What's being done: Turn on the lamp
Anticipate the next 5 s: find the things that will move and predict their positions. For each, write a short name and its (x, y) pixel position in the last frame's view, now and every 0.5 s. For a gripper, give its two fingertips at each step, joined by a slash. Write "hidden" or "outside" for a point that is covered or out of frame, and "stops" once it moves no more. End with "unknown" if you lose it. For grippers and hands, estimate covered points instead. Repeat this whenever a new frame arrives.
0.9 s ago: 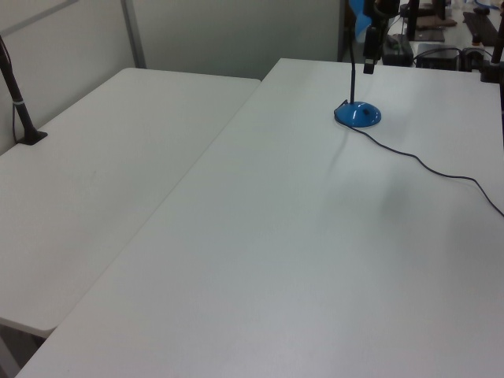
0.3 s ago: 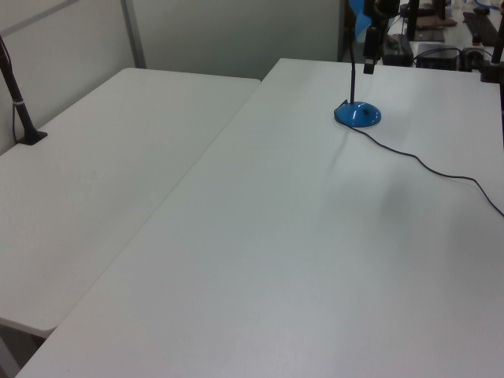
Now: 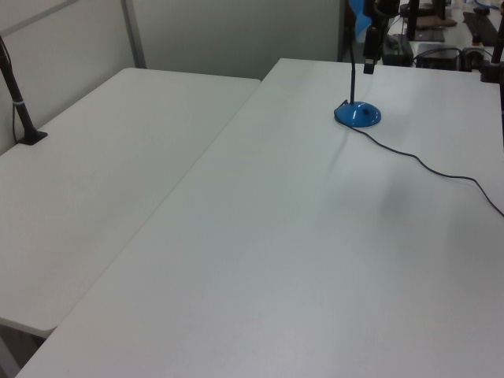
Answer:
gripper: (376, 60)/(369, 73) (375, 61)/(373, 75) (390, 72)/(394, 87) (382, 90)/(381, 94) (361, 109)/(360, 109) (365, 104)/(365, 104) (365, 106)/(365, 106) (367, 108)/(367, 108) (366, 108)/(366, 108) (370, 109)/(369, 109) (376, 114)/(376, 114)

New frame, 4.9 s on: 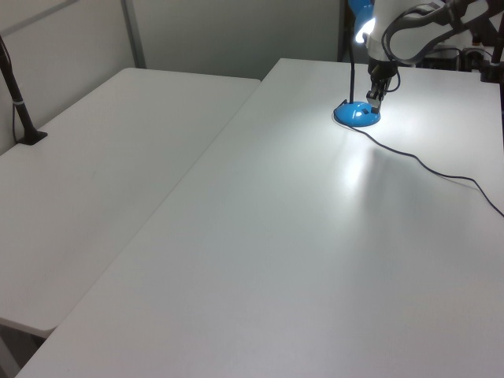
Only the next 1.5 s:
gripper: (376, 112)/(376, 112) (384, 100)/(381, 105) (374, 73)/(371, 87) (365, 69)/(363, 81)

